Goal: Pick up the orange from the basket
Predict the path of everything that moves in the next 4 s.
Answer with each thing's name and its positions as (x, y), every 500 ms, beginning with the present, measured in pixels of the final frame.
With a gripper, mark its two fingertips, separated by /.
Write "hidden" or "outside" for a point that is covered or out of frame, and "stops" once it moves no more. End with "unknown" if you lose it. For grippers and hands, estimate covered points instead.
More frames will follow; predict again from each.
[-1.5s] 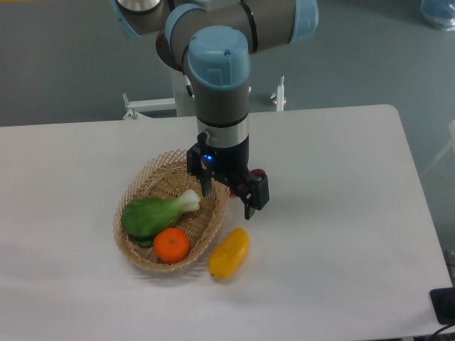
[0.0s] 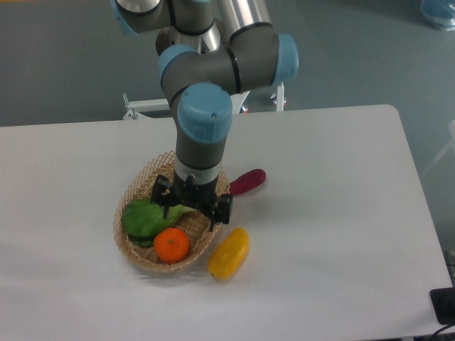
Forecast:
orange: (171, 246) (171, 246) (171, 246) (171, 246) (171, 246) (171, 246) (171, 246) (170, 243) (198, 225)
gripper: (209, 227)/(167, 215) (191, 240)/(152, 228) (192, 241)/(151, 235) (193, 242)/(154, 237) (195, 244)/(156, 239) (191, 248)/(153, 243) (188, 248)/(157, 243) (186, 245)/(156, 239) (213, 229)/(181, 218)

